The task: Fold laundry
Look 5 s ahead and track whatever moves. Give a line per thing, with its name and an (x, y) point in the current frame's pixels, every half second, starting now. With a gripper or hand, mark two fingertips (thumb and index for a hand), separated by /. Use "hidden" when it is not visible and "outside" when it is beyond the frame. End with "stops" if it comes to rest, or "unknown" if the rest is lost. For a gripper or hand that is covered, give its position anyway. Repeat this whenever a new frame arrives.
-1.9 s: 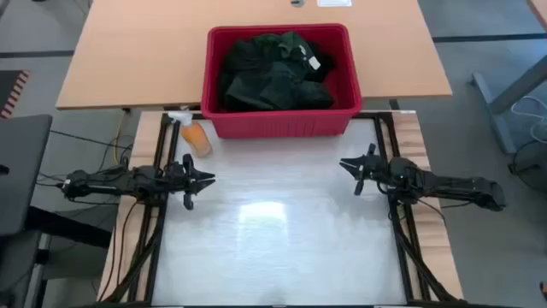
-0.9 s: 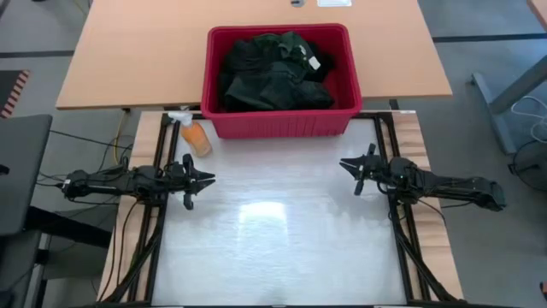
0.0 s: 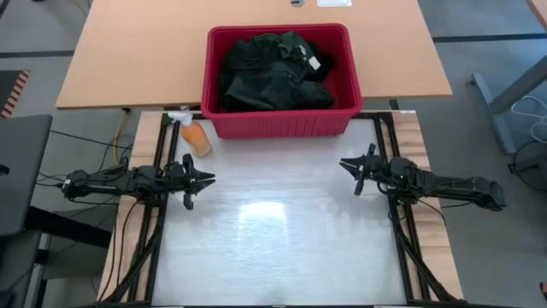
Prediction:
dark blue jeans: (277, 87) (277, 87) (277, 87) (277, 87) (277, 87) (277, 87) (278, 86) (281, 83) (278, 95) (265, 134) (270, 159)
human hand: outside outside outside outside outside (223, 278)/(249, 265) (227, 270)/(253, 254) (227, 291)/(243, 280) (227, 305)/(238, 296) outside outside
robot's left gripper: (215, 177)/(215, 181) (214, 174)/(215, 176) (216, 172)/(216, 173) (223, 145)/(224, 147) (274, 93)/(276, 99) (284, 69)/(289, 84) (282, 76)/(286, 91) (287, 80)/(287, 81) (281, 56)/(281, 57) (272, 165)/(272, 166) (295, 187)/(295, 188)
robot's right gripper: (339, 164)/(341, 160) (339, 164)/(341, 160) (339, 163)/(341, 160) (344, 153)/(345, 150) (347, 158)/(346, 157) (345, 163)/(344, 161) (338, 166)/(338, 164) (339, 162)/(338, 160) (339, 165)/(339, 163) (346, 187)/(343, 185) (346, 190)/(343, 188)

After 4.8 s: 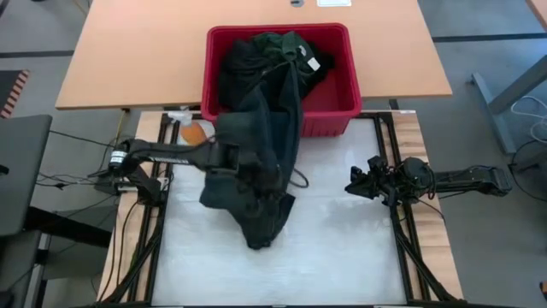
dark blue jeans: (257, 159) (288, 160) (281, 175) (268, 190) (264, 192) (260, 195) (257, 198) (254, 201) (251, 205) stops
robot's left gripper: (278, 201)/(278, 202) (320, 184)/(320, 184) (287, 229)/(287, 229) (251, 250)/(251, 250) (241, 257)/(241, 258) (242, 254)/(242, 254) (235, 270)/(235, 270) (229, 280)/(230, 283) (237, 259)/(236, 266) (272, 188)/(272, 198) (283, 135)/(280, 142)
robot's right gripper: (346, 190)/(343, 188) (349, 194)/(345, 192) (349, 203)/(346, 201) (336, 196)/(334, 194) (328, 172)/(329, 170) (314, 145)/(317, 143) (316, 127)/(319, 125) (316, 144)/(318, 141) (317, 172)/(319, 168) (316, 190)/(317, 187) (317, 197)/(318, 193)

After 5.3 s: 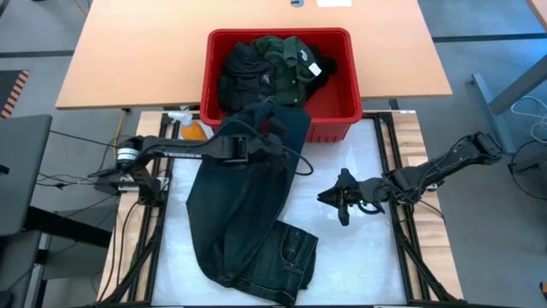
dark blue jeans: (250, 205) (250, 205) (250, 205) (250, 205) (250, 205) (250, 205) (250, 205) (242, 209) (261, 212) (270, 216) (275, 216)
robot's left gripper: (283, 134)/(279, 140) (279, 128)/(278, 129) (255, 134)/(255, 134) (284, 150)/(282, 155) (287, 144)/(280, 153) (295, 140)/(288, 147) (287, 136)/(287, 136) (248, 131)/(248, 131) (214, 149)/(214, 149) (215, 177)/(215, 177) (222, 182)/(222, 182)
robot's right gripper: (317, 198)/(318, 194) (316, 202)/(317, 198) (300, 231)/(299, 227) (301, 235)/(300, 231) (302, 238)/(302, 234) (303, 239)/(303, 235) (303, 246)/(302, 242) (294, 247)/(293, 247) (336, 230)/(336, 230) (358, 214)/(358, 214) (318, 239)/(318, 239)

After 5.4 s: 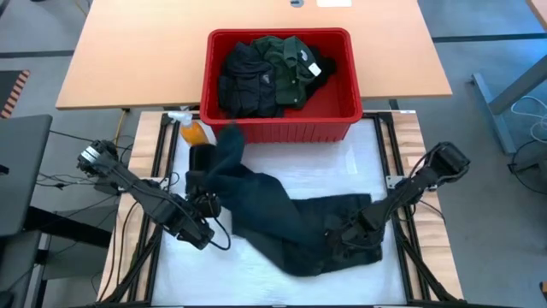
dark blue jeans: (279, 216) (274, 220) (269, 224) (264, 229) (261, 231) (259, 232) (258, 232) (257, 233) (252, 238) (249, 240) (248, 240)
robot's left gripper: (213, 194)/(213, 194) (215, 199)/(215, 199) (195, 233)/(195, 233) (161, 261)/(161, 261) (143, 262)/(142, 267) (171, 250)/(169, 261) (258, 208)/(259, 221) (282, 210)/(283, 222) (284, 207)/(286, 218) (306, 195)/(308, 205) (316, 204)/(316, 213)
robot's right gripper: (336, 233)/(336, 233) (332, 235)/(332, 233) (329, 236)/(330, 235) (328, 237)/(329, 235) (324, 239)/(325, 237) (320, 231)/(320, 229) (343, 209)/(348, 205) (351, 212)/(363, 206) (332, 215)/(332, 214) (327, 223)/(327, 222) (327, 223)/(328, 222)

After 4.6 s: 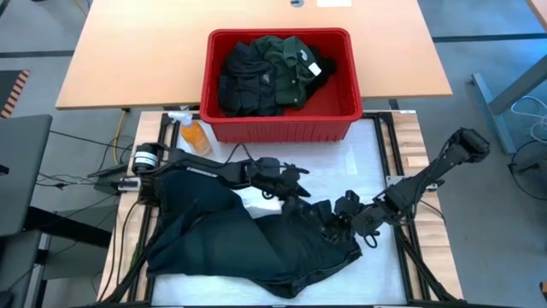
dark blue jeans: (248, 240) (248, 240) (248, 240) (247, 241) (241, 246) (241, 246) (241, 246) (241, 246) (244, 242) (246, 229) (245, 229)
robot's left gripper: (312, 198)/(313, 208) (314, 204)/(316, 213) (312, 217)/(312, 225) (293, 242)/(293, 242) (281, 258)/(281, 259) (282, 259)/(282, 259) (282, 259)/(282, 259) (282, 259)/(282, 259) (284, 238)/(283, 238) (289, 213)/(289, 214) (299, 211)/(298, 214)
robot's right gripper: (327, 223)/(328, 221) (327, 224)/(327, 222) (322, 225)/(322, 223) (327, 230)/(329, 222) (327, 214)/(334, 211) (335, 231)/(340, 224) (332, 227)/(334, 216) (325, 227)/(326, 216) (312, 213)/(312, 212) (306, 207)/(305, 206) (301, 216)/(300, 215)

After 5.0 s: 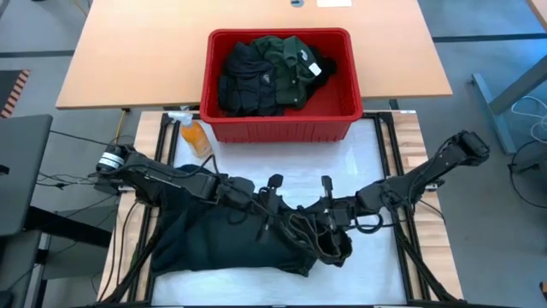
dark blue jeans: (245, 229) (245, 229) (246, 228) (247, 229) (249, 227) (253, 222) (255, 169) (250, 115) (238, 122) (243, 118) (244, 115)
robot's left gripper: (299, 211)/(298, 214) (301, 200)/(300, 217) (302, 198)/(301, 216) (312, 214)/(309, 230) (311, 223)/(311, 224) (310, 199)/(310, 201) (255, 110)/(255, 112) (209, 43)/(208, 44) (203, 31)/(202, 32) (205, 27)/(204, 28) (198, 23)/(197, 24)
robot's right gripper: (301, 216)/(300, 215) (301, 217)/(301, 216) (304, 226)/(304, 225) (302, 216)/(302, 215) (303, 211)/(303, 205) (345, 201)/(343, 188) (351, 207)/(348, 195) (328, 208)/(324, 195) (298, 188)/(297, 176) (274, 167)/(275, 162) (317, 112)/(317, 112)

